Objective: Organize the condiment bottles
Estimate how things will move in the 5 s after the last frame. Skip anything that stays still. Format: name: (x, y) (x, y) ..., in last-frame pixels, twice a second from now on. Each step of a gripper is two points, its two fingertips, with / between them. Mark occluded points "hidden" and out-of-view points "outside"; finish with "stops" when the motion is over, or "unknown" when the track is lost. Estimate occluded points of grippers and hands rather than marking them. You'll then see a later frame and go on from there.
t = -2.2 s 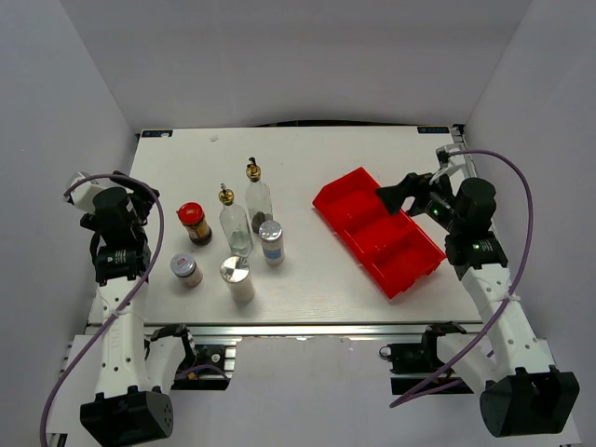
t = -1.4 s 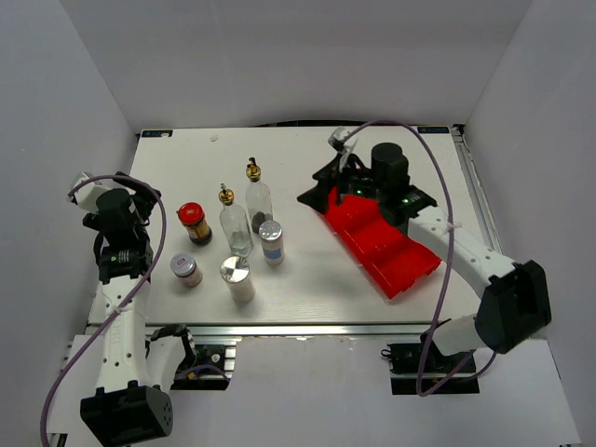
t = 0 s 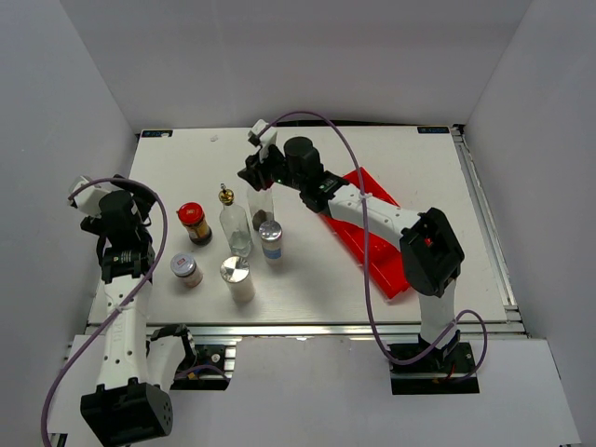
glass bottle with dark contents: (260, 198) (314, 164) (364, 137) (360, 150) (358, 162) (358, 171) (359, 175) stops
robot's left gripper: (118, 215)/(138, 187) (114, 215)/(134, 188) (113, 216)/(134, 188) (114, 217)/(134, 189) (113, 217)/(134, 190) (113, 218)/(134, 190) (114, 217)/(134, 190) (113, 219)/(133, 191) (114, 220)/(133, 191) (135, 218)/(154, 192) (143, 224)/(163, 199)
robot's right gripper: (239, 172)/(246, 163) (281, 116)/(290, 108) (345, 97)/(356, 91) (345, 118)/(355, 112) (345, 125)/(354, 120) (349, 139)/(358, 135) (351, 144)/(362, 139) (344, 144)/(368, 133) (349, 115)/(377, 96) (249, 210)/(259, 182) (214, 214)/(228, 189)

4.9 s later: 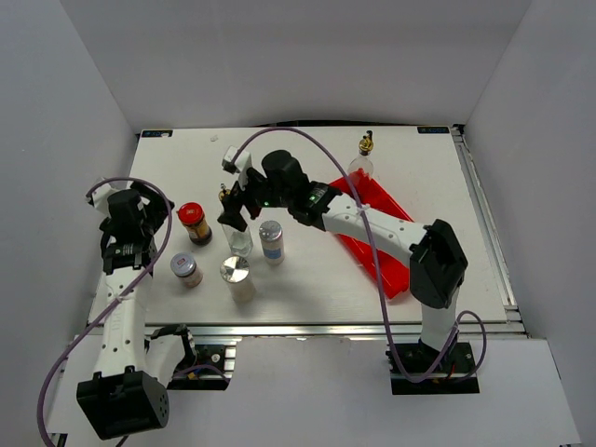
clear glass bottle with gold spout: (235, 224) (235, 224) (237, 197) (299, 133) (320, 150) (326, 164) (335, 174) (342, 181) (345, 186) stops
robot's right gripper: (218, 218)/(231, 193) (208, 203)/(215, 193) (209, 186)/(216, 176) (270, 99)/(281, 89) (306, 117)/(317, 109) (307, 141)/(317, 133) (318, 149)/(328, 142) (325, 154)/(334, 147) (328, 163)/(338, 156) (330, 147)/(350, 135) (332, 134)/(362, 114)

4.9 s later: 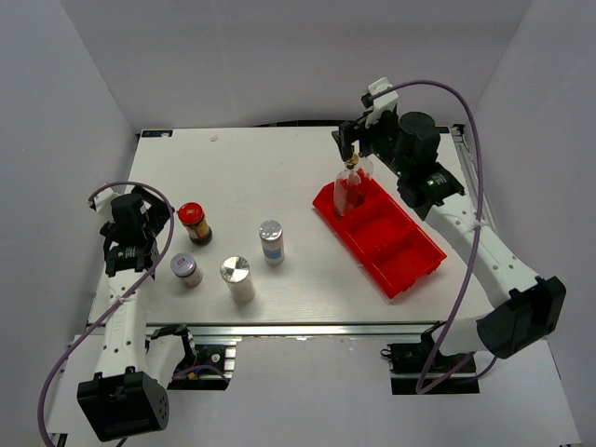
shaker with blue label: (272, 243) (272, 243) (272, 243) (290, 234) (342, 218) (378, 213) (385, 215) stops
robot's left gripper: (141, 229)/(162, 204) (162, 225)/(186, 204) (164, 227)/(191, 207) (166, 233)/(194, 214) (182, 236)/(210, 223) (187, 239)/(215, 228) (188, 243)/(217, 231) (182, 241)/(210, 228) (176, 239)/(205, 223) stops
robot's right gripper: (332, 132)/(362, 114) (284, 204)/(301, 176) (269, 244)/(284, 220) (261, 246)/(273, 230) (317, 226)/(336, 215) (376, 209)/(398, 208) (378, 214)/(400, 214) (378, 205)/(408, 206) (301, 248)/(318, 222) (252, 285)/(258, 257) (226, 292)/(229, 264)

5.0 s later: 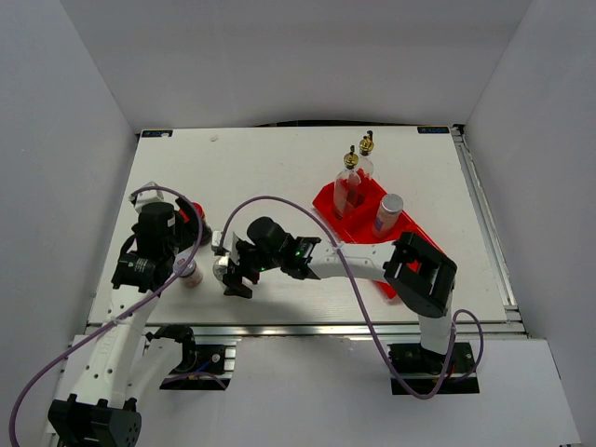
white shaker with shiny silver lid: (231, 278) (250, 276) (336, 220) (368, 221) (371, 225) stops
sauce jar with red lid: (195, 223) (195, 223) (195, 223) (195, 223) (195, 223) (195, 223) (195, 223) (201, 222) (226, 229) (270, 244) (278, 244)
robot's left gripper: (174, 237)/(202, 221) (173, 237)/(201, 221) (174, 233)/(202, 216) (177, 232)/(204, 215) (174, 234)/(199, 214) (175, 219)/(200, 200) (175, 217)/(200, 202) (181, 215)/(202, 203) (210, 211)/(232, 201) (256, 227)/(280, 224) (264, 228)/(289, 225)
robot's right gripper: (223, 291)/(226, 264) (240, 282)/(246, 257) (322, 217)/(345, 203) (359, 215)/(384, 210) (356, 217)/(385, 214) (363, 208)/(393, 206) (366, 210)/(397, 206) (368, 207)/(400, 202) (313, 235)/(332, 212) (276, 259)/(286, 232) (267, 255)/(279, 229)

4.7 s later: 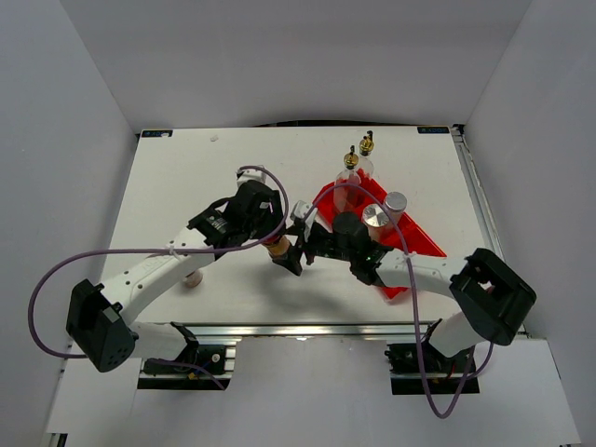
sauce jar with red lid: (275, 243) (281, 245) (301, 251) (358, 242) (416, 236) (419, 239) (418, 241) stops
robot's left gripper: (260, 226)/(284, 223) (268, 228)/(292, 226) (264, 216)/(296, 211) (217, 197)/(245, 181) (222, 201)/(249, 187) (212, 205)/(239, 191) (209, 209)/(236, 194) (207, 211)/(234, 195) (204, 215)/(231, 199) (184, 235)/(212, 216) (166, 259)/(193, 239)
robot's right gripper: (272, 259)/(283, 232) (265, 250)/(276, 228) (282, 264)/(292, 244) (338, 234)/(360, 222) (408, 225)/(434, 230) (415, 224)/(439, 232) (409, 227)/(432, 235) (408, 227)/(433, 235) (409, 221)/(437, 230) (414, 190)/(446, 199) (404, 192)/(437, 194)

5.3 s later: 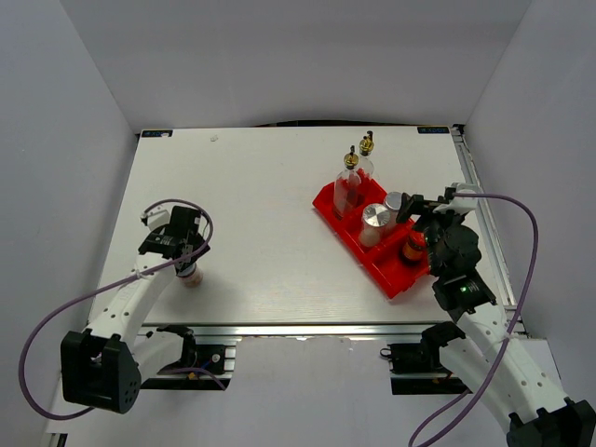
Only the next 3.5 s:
small spice jar with white lid: (186, 270) (189, 269) (231, 249) (338, 254) (390, 254) (396, 257) stops
robot's left gripper: (168, 270)/(194, 251) (174, 272)/(194, 258) (193, 262)/(214, 251) (331, 247)/(352, 260) (381, 244)/(399, 262) (389, 246)/(405, 265) (387, 241)/(408, 264) (383, 224)/(407, 248)
robot's right gripper: (405, 193)/(439, 195) (407, 193)/(440, 196) (408, 195)/(442, 199) (426, 200)/(458, 212) (455, 210)/(484, 232) (461, 212)/(489, 235) (460, 212)/(488, 235) (456, 212)/(484, 234)

